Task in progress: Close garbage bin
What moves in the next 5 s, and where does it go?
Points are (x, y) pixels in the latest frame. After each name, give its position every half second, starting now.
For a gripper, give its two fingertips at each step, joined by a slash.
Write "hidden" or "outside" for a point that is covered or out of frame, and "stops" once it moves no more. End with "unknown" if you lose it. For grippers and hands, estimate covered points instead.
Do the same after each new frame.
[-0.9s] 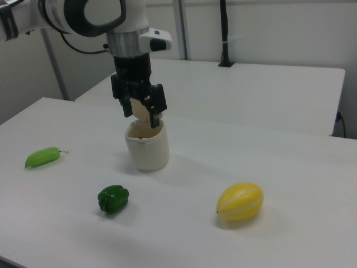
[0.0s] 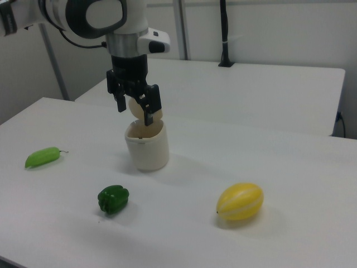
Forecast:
gripper: (149, 123)/(124, 111) (146, 126)/(120, 115) (144, 128)/(120, 117) (128, 128)/(128, 128) (123, 103)/(122, 103) (137, 88)/(136, 88) (149, 83)/(149, 83) (151, 91)/(151, 91) (152, 97)/(152, 97) (152, 96)/(152, 96) (152, 88)/(152, 88)

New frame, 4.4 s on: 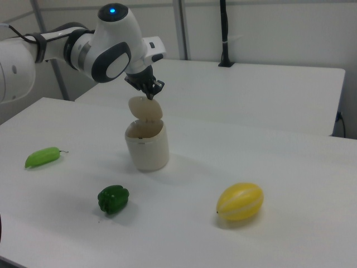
cream garbage bin lid: (146, 109) (146, 109) (146, 109) (146, 109) (145, 117) (145, 123) (145, 125) stops
gripper: (152, 97)/(152, 97) (152, 88)/(152, 88) (150, 85)/(150, 85) (147, 94)/(146, 94) (141, 109)/(141, 109) (141, 126)/(141, 126) (143, 131)/(143, 130) (143, 127)/(143, 127) (144, 122)/(141, 121) (117, 126)/(110, 124) (125, 125)/(103, 117)

